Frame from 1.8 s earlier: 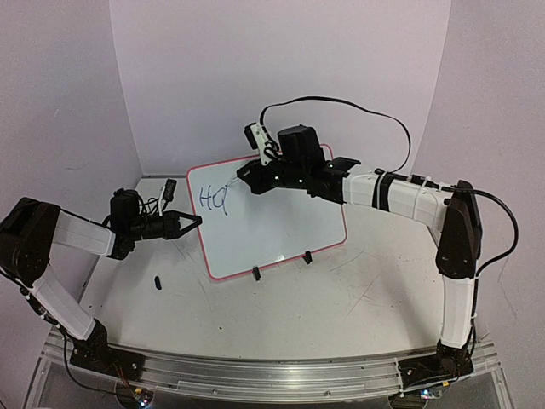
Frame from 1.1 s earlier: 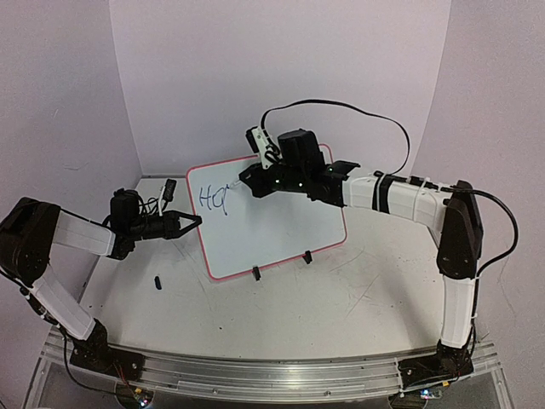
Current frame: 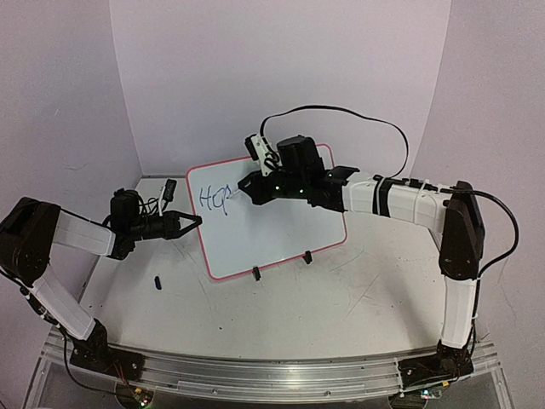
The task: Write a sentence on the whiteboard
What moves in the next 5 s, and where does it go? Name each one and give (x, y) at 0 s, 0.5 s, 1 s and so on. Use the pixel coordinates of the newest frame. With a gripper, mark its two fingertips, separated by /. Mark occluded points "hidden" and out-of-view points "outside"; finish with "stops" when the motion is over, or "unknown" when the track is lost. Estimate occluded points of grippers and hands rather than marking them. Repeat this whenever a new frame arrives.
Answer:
white marker pen: (238, 192) (248, 186) (253, 183) (248, 183) (245, 185) (249, 186) (255, 183) (255, 180) (251, 182) (249, 192) (253, 190)
right gripper: (239, 188)/(238, 183) (250, 182)/(249, 178) (254, 179)/(254, 175) (249, 179)/(248, 175) (247, 182)/(246, 178) (251, 183)/(250, 179) (257, 181)/(256, 176) (257, 177)/(256, 173) (252, 179)/(251, 175) (250, 189)/(249, 184) (255, 187)/(254, 183)

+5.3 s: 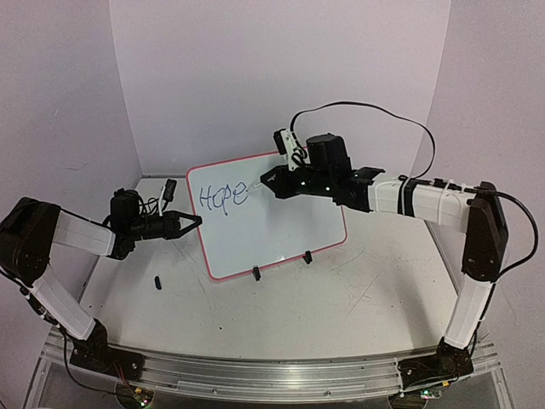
white marker pen: (259, 185) (263, 183) (267, 182) (270, 173) (284, 164) (285, 162) (282, 175) (280, 187) (275, 172) stops
right gripper: (261, 181)/(260, 177) (265, 180)/(264, 176) (269, 179)/(268, 175) (273, 170)/(272, 165) (285, 161)/(285, 157) (287, 160)/(286, 156) (284, 172)/(284, 168) (283, 184)/(282, 179) (279, 168)/(278, 163) stops

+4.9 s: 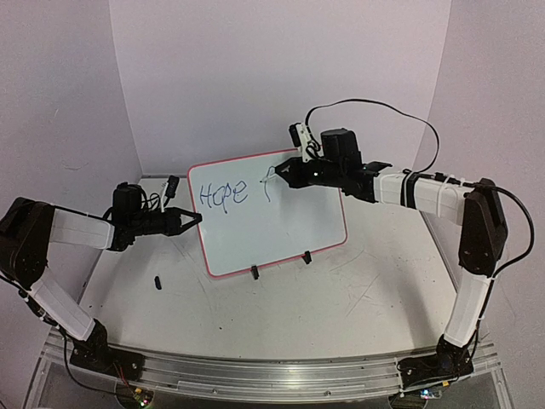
white marker pen: (273, 176) (284, 172) (286, 173) (284, 175) (283, 174) (283, 178) (285, 185) (287, 177) (289, 176) (293, 181) (295, 179)
right gripper: (275, 172)/(274, 168) (286, 170)/(285, 165) (288, 170)/(287, 166) (287, 172)/(286, 168) (286, 171)/(285, 167) (285, 175)/(284, 170) (287, 182)/(286, 177) (289, 175)/(288, 170) (291, 173)/(290, 169) (295, 178)/(294, 173) (297, 175)/(296, 171)

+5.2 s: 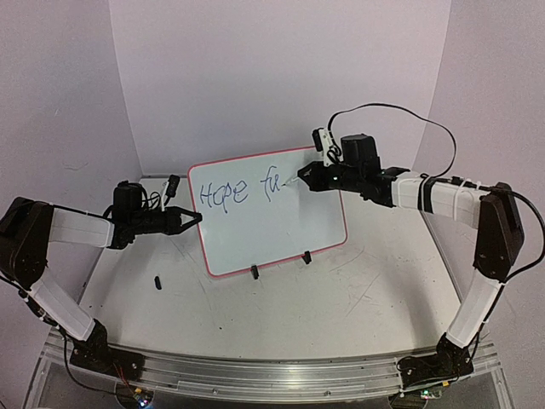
white marker pen: (296, 179) (299, 168) (294, 170) (297, 183) (301, 177) (305, 170) (303, 164) (304, 161) (305, 172) (312, 177) (316, 169)
right gripper: (298, 176)/(297, 172) (301, 165)/(300, 161) (296, 167)/(295, 162) (298, 179)/(298, 175) (303, 174)/(302, 170) (308, 166)/(307, 162) (305, 161)/(304, 156) (306, 158)/(306, 154) (309, 169)/(308, 165) (314, 174)/(313, 171) (318, 167)/(317, 163)

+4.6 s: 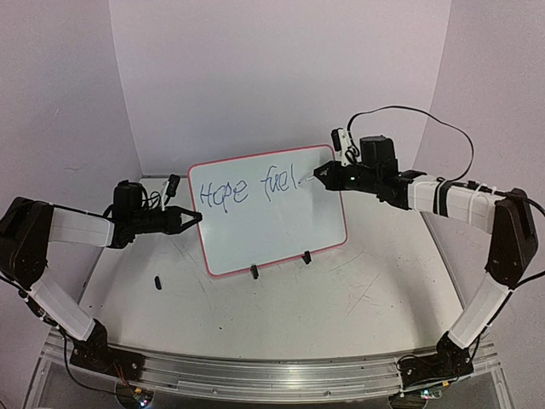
white marker pen: (313, 178) (317, 168) (314, 170) (313, 177) (316, 180) (312, 184) (304, 183) (262, 208) (240, 219) (232, 218) (233, 224)
right gripper: (314, 175)/(313, 171) (318, 166)/(317, 162) (316, 168)/(315, 163) (315, 174)/(314, 170) (318, 178)/(317, 173) (314, 181)/(313, 177) (306, 181)/(305, 177) (264, 205)/(263, 201) (242, 215)/(241, 211) (233, 215)/(233, 211) (233, 221)/(232, 217)

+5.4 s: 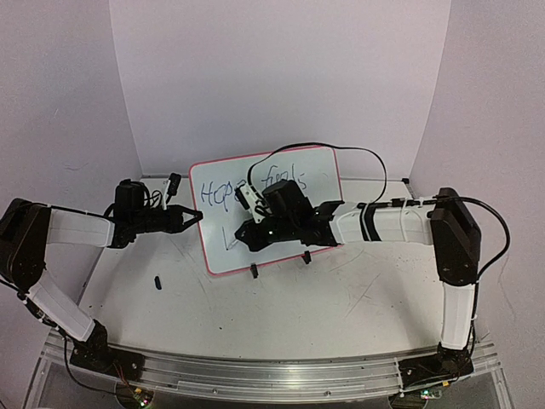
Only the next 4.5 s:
white marker pen: (236, 242) (238, 245) (238, 235) (245, 244) (247, 232) (250, 226) (251, 227) (251, 235) stops
right gripper: (236, 238)/(235, 233) (238, 241)/(237, 237) (238, 231)/(237, 227) (246, 239)/(244, 235) (248, 229)/(247, 225) (251, 223)/(249, 218) (252, 223)/(251, 219) (251, 231)/(251, 226) stops

